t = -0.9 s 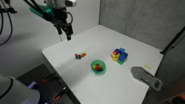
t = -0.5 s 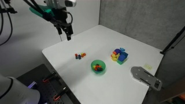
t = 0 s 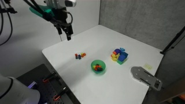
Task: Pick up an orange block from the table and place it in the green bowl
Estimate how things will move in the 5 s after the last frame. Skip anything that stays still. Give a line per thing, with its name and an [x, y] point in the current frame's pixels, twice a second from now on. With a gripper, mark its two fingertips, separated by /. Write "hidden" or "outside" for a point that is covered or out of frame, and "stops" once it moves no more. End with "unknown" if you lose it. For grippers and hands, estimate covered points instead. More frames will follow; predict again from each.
gripper: [69, 40]/[61, 35] [70, 41]/[62, 35] [76, 42]/[68, 37] [80, 44]/[73, 41] [83, 49]/[77, 45] [86, 52]/[80, 48] [88, 53]/[84, 49] [89, 54]/[86, 50] [88, 55]/[84, 51] [87, 55]/[84, 52] [86, 56]/[85, 54]

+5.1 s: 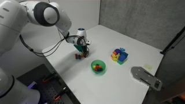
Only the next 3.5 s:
small orange block: [84, 54] [86, 53] [91, 53] [97, 58] [97, 67] [94, 69] stops
gripper: [86, 56]/[85, 54] [87, 54]/[86, 53] [92, 52]/[91, 51] [99, 58]/[98, 57] [100, 64]/[98, 60] [99, 58]/[94, 53] [91, 49]/[84, 44] [81, 35]/[74, 30]

